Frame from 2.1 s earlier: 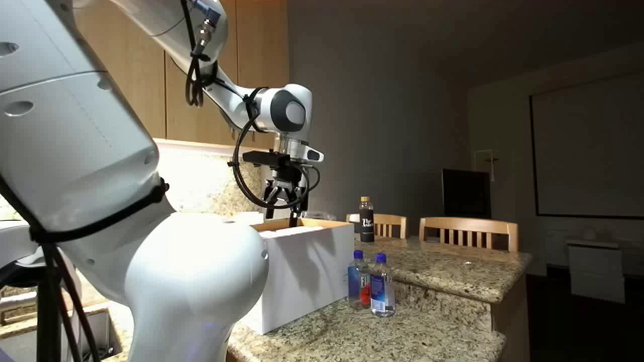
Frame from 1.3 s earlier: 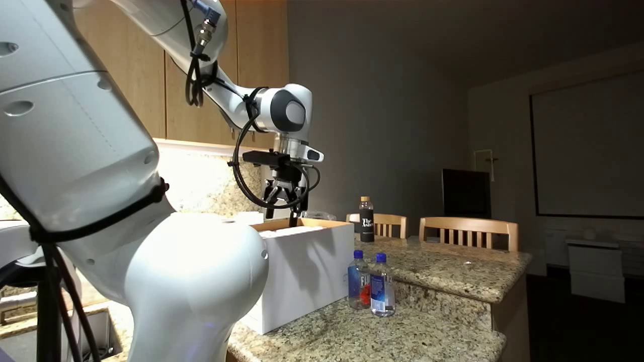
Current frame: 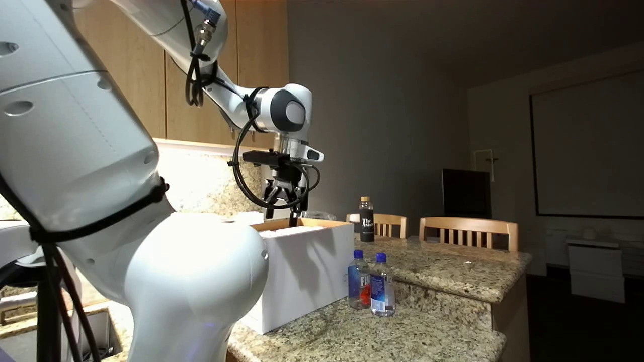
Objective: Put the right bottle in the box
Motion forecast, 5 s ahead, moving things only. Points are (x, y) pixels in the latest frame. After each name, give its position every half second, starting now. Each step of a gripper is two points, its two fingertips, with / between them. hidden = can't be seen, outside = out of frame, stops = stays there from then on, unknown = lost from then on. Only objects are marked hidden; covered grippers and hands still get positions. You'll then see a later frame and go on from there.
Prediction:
gripper: (292, 226)/(271, 219) (292, 226)/(271, 219) (293, 227)/(271, 220) (292, 229)/(271, 221) (292, 229)/(271, 221) (304, 221)/(282, 215) (345, 212)/(322, 209) (358, 220)/(336, 216) (364, 211)/(340, 212) (356, 205)/(332, 208) (342, 217)/(318, 220)

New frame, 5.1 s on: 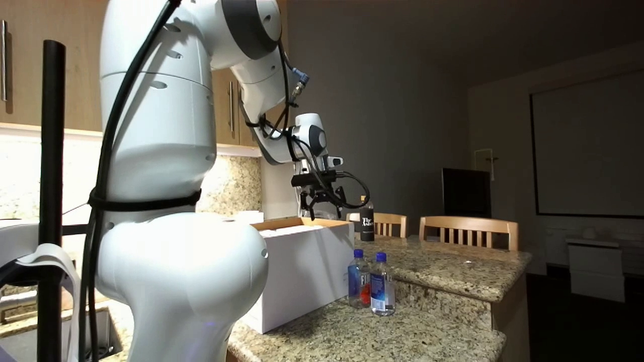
gripper: (338, 218)/(314, 220) (371, 191)/(346, 195) (414, 162)/(384, 166) (413, 159)/(384, 163) (413, 159)/(384, 163) (411, 163)/(383, 166) (401, 192)/(374, 193) (395, 219)/(368, 219) (397, 233)/(369, 235) (397, 238)/(370, 240) (391, 238)/(363, 240)

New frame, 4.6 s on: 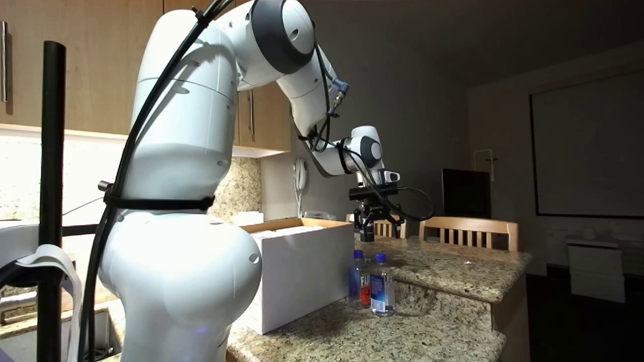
clear water bottle with blue cap: (381, 288) (381, 288) (381, 288) (381, 288) (381, 288) (383, 288) (384, 286) (382, 275) (383, 276) (387, 292) (390, 304)
gripper: (396, 238)/(369, 241) (389, 238)/(361, 240) (389, 238)/(361, 240) (393, 253)/(365, 254) (392, 264)/(371, 264) (389, 262)/(379, 262) (389, 262)/(379, 262) (387, 251)/(377, 252) (379, 218)/(370, 219) (378, 176)/(370, 178) (385, 183)/(370, 187)

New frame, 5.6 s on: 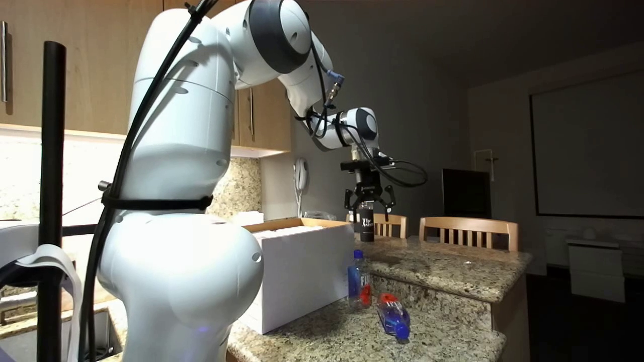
clear water bottle with blue cap: (393, 318) (393, 318) (393, 318) (393, 318) (393, 318) (393, 318) (393, 318) (394, 317) (397, 315) (399, 304) (400, 295)
gripper: (386, 222)/(357, 224) (392, 265)/(360, 262) (398, 311)/(365, 302) (396, 321)/(363, 312) (385, 327)/(350, 315) (387, 325)/(352, 314) (404, 324)/(370, 319) (416, 341)/(382, 337) (416, 339)/(399, 339) (413, 334)/(410, 334) (411, 295)/(408, 296)

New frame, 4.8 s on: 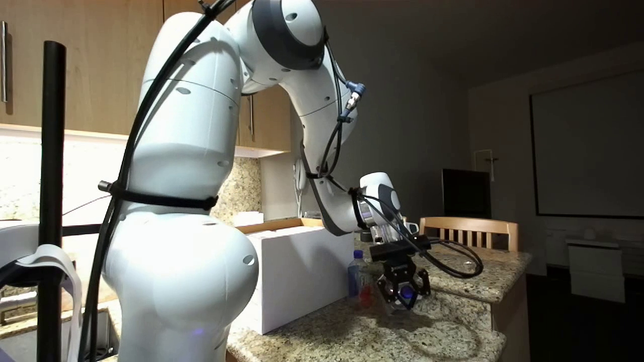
gripper: (413, 313)/(410, 313) (410, 276)/(407, 277) (412, 269)/(406, 271) (417, 257)/(396, 264) (416, 254)/(386, 260) (410, 264)/(388, 266) (407, 265)/(399, 266) (416, 264)/(396, 265) (420, 262)/(391, 264) (416, 269)/(393, 270) (410, 266)/(398, 267)

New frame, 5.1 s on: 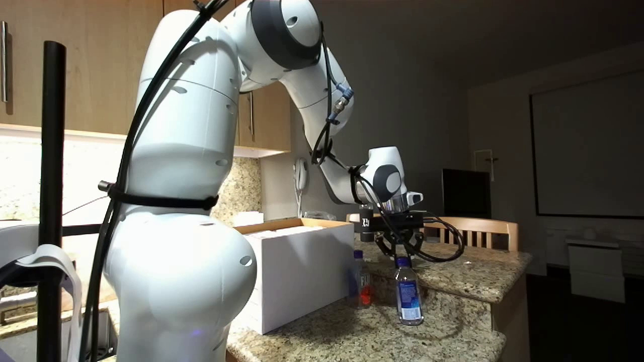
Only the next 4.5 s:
gripper: (410, 266)/(398, 267) (416, 264)/(391, 265) (416, 266)/(391, 266) (412, 270)/(401, 270) (409, 269)/(404, 269) (417, 268)/(397, 268) (424, 262)/(393, 264) (423, 264)/(400, 265) (418, 265)/(406, 266) (415, 262)/(404, 264)

